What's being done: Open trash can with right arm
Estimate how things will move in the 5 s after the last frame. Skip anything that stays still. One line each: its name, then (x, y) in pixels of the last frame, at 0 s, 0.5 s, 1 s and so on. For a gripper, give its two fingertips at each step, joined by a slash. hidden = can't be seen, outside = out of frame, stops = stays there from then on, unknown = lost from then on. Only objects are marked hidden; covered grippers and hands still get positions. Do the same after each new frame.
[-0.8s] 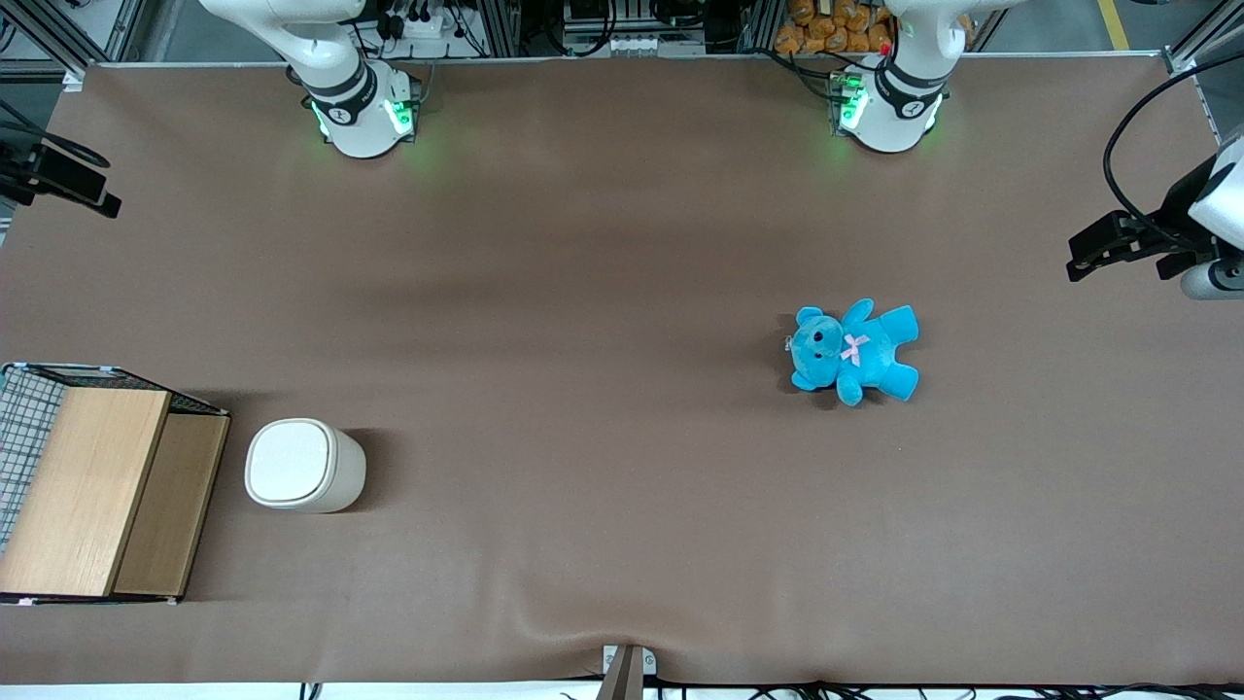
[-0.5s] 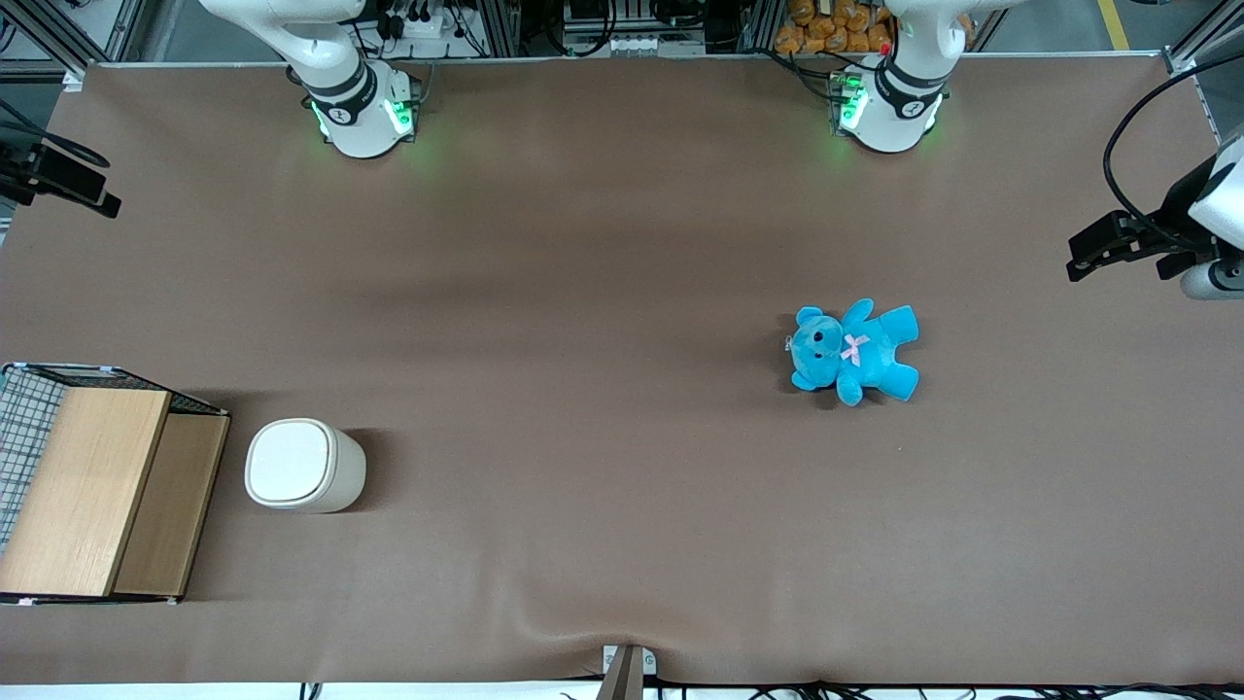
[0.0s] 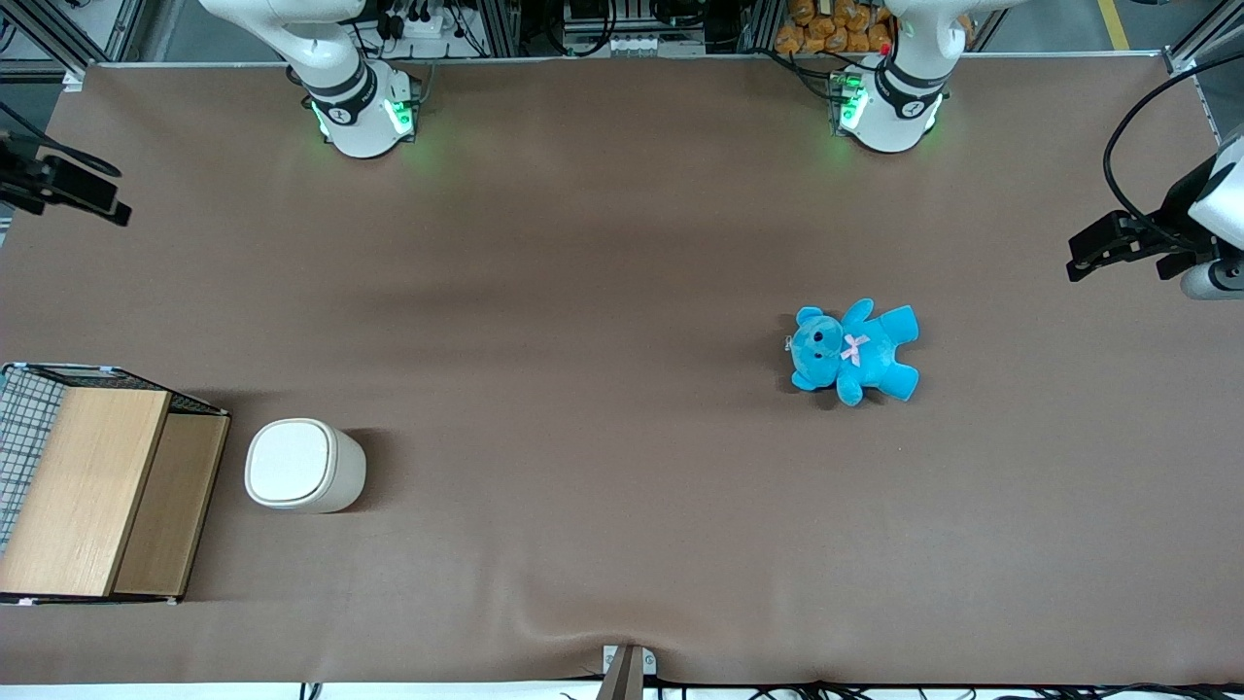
left gripper: (130, 210)/(126, 222) (186, 291)/(183, 302) (241, 371)/(240, 383) (269, 423)/(269, 434) (267, 437)/(267, 449) (268, 443)/(268, 455) (268, 443)/(268, 455) (268, 444)/(268, 456) (234, 432)/(232, 445) (171, 372)/(169, 384) (91, 263)/(87, 277)

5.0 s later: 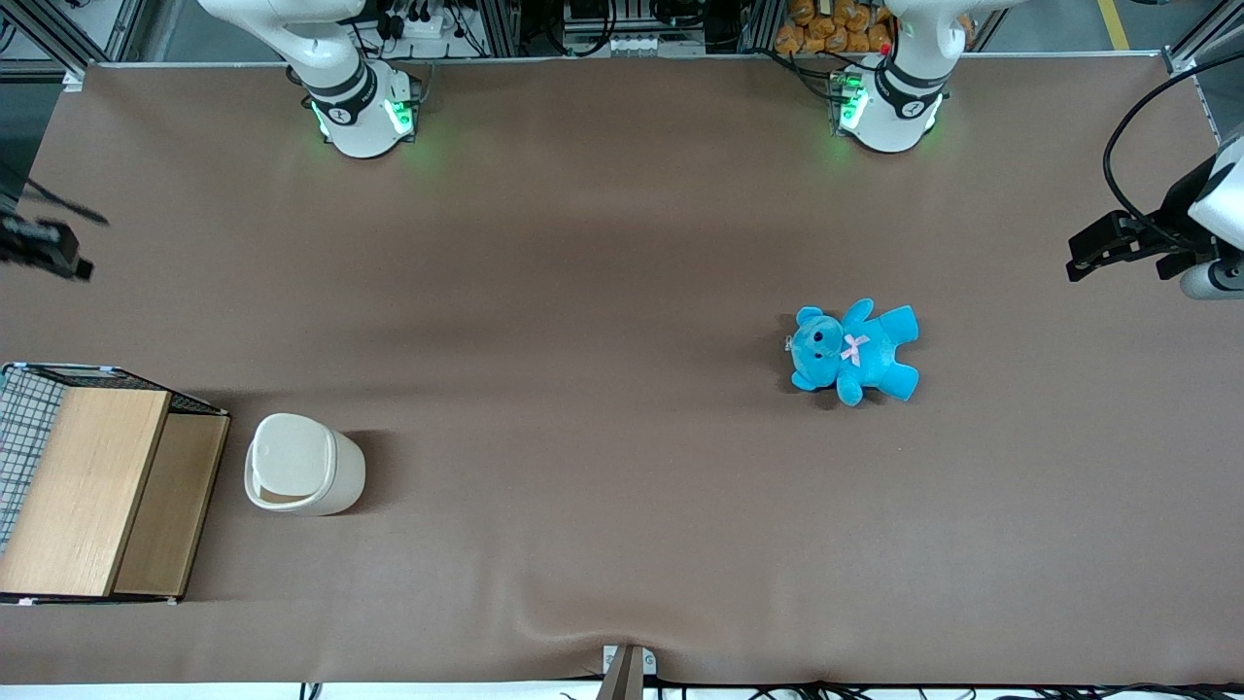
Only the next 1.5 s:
left gripper: (91, 264)/(87, 278) (78, 202)/(73, 216) (79, 178)/(74, 192) (76, 175)/(70, 189)

